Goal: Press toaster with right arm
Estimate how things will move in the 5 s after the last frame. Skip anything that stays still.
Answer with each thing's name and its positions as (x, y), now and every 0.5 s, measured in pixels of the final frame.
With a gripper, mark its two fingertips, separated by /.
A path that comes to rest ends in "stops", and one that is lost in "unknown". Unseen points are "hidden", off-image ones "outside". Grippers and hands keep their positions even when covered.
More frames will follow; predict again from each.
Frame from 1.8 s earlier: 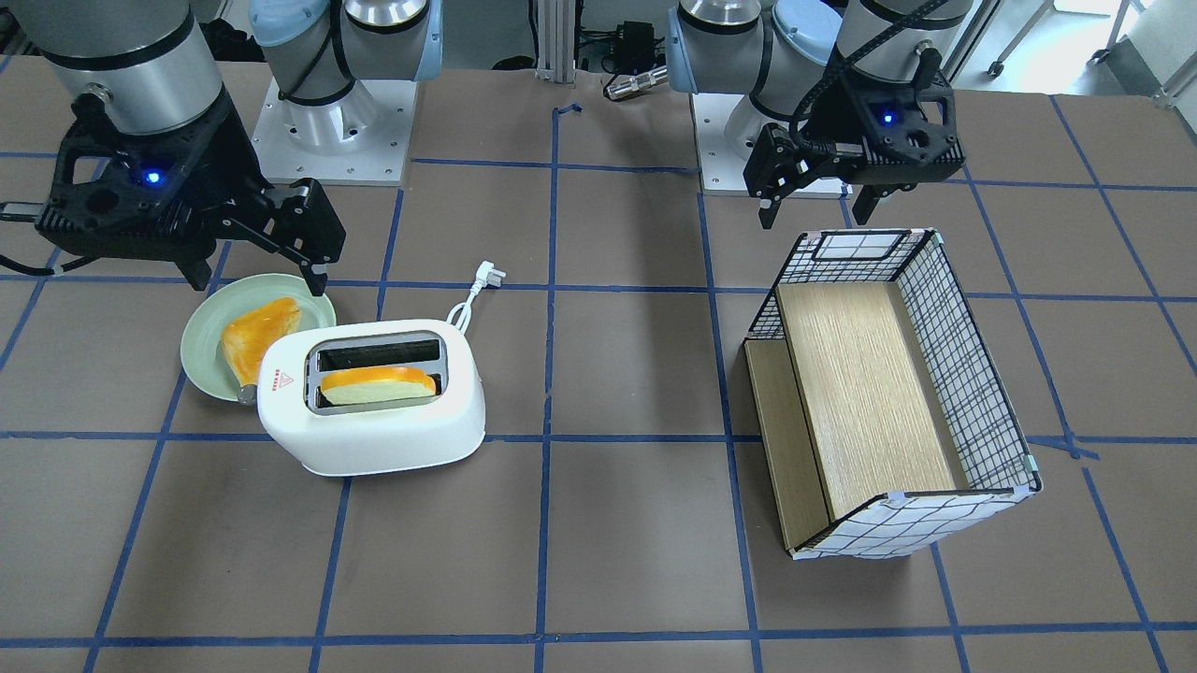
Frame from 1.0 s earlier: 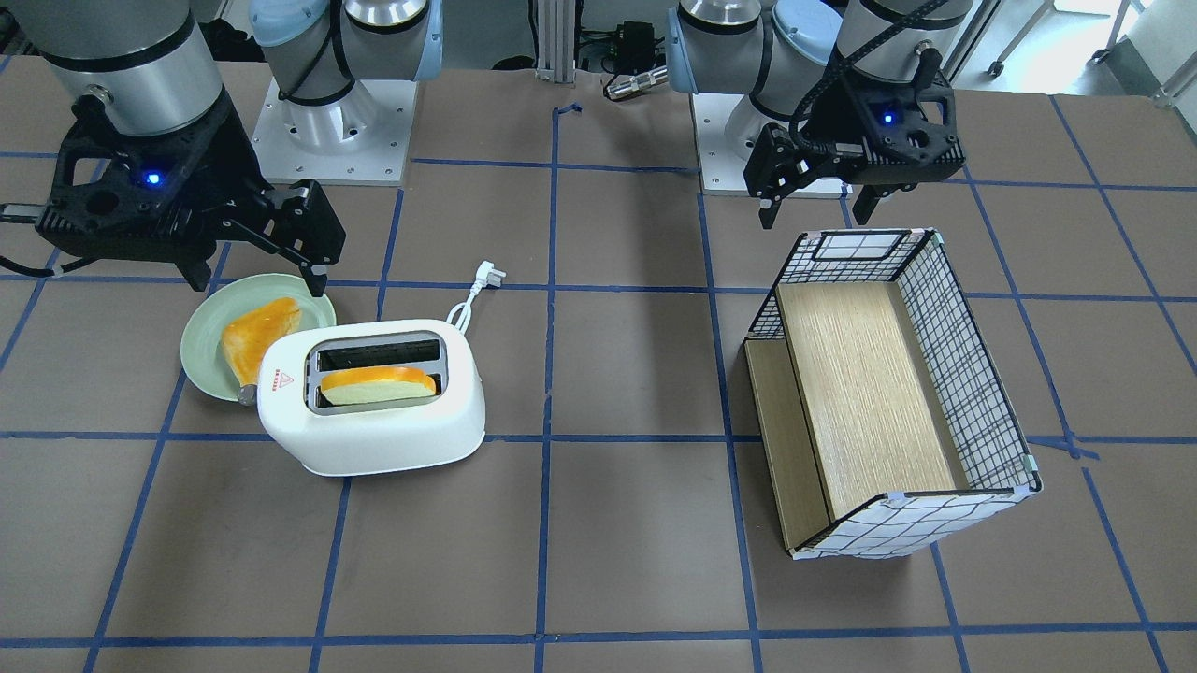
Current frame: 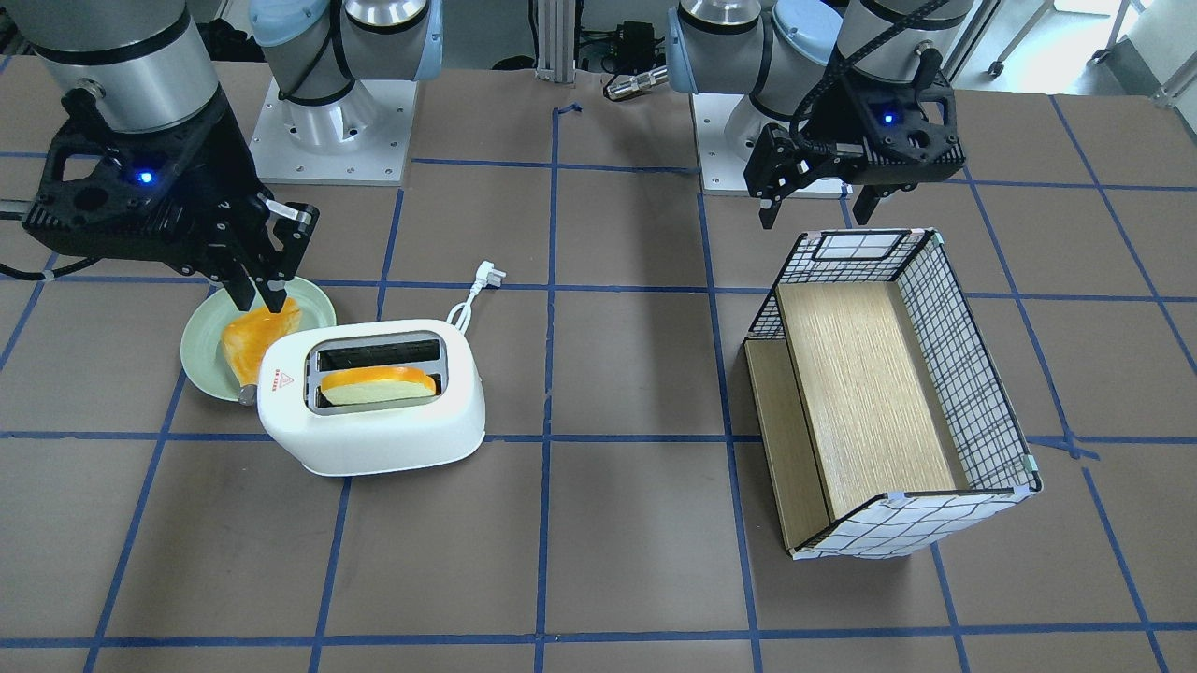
robot's right gripper: (294, 300)/(246, 299) (272, 300)/(271, 300) (268, 306)/(267, 306) (197, 324)/(196, 324) (153, 347)/(153, 347) (179, 376)/(178, 376) (200, 388)/(200, 388) (226, 380)/(226, 380) (235, 382)/(235, 382) (254, 381)/(253, 381) (256, 382)/(256, 382)

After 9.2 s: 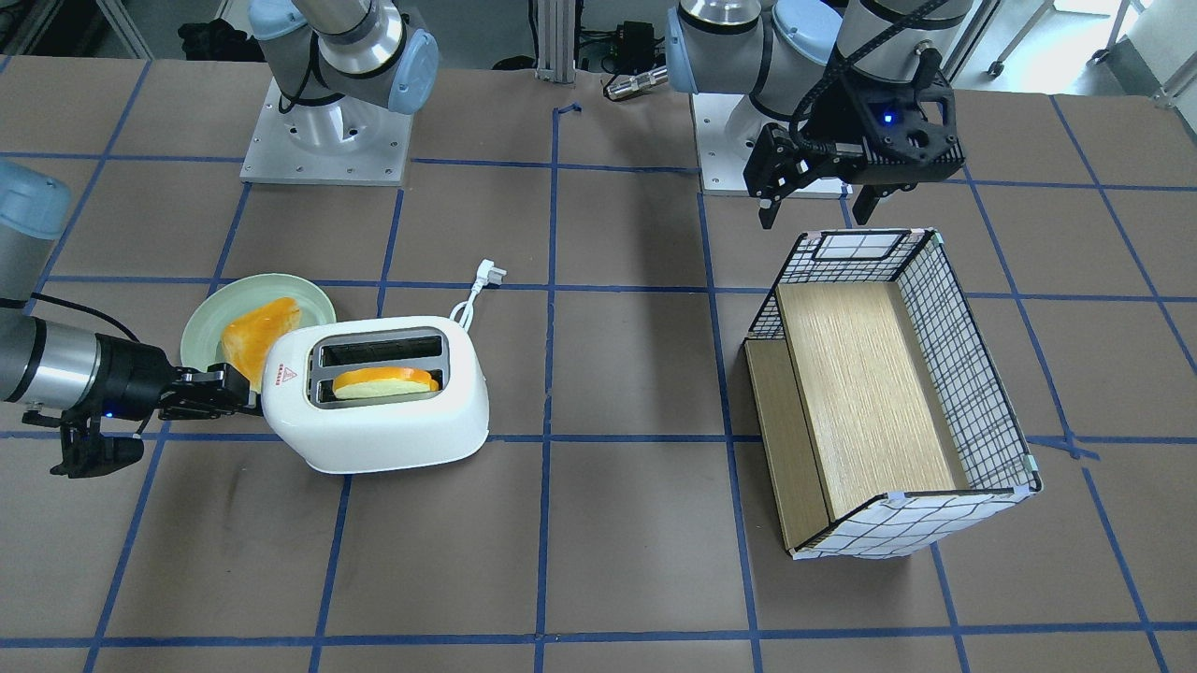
robot's right gripper: (275, 393)/(274, 393) (269, 394)/(268, 394) (256, 381)/(256, 381) (234, 356)/(234, 356) (144, 296)/(144, 296) (155, 246)/(155, 246) (235, 215)/(234, 215) (289, 223)/(289, 223) (291, 258)/(290, 258) (310, 266)/(263, 264) (338, 260)/(224, 255)

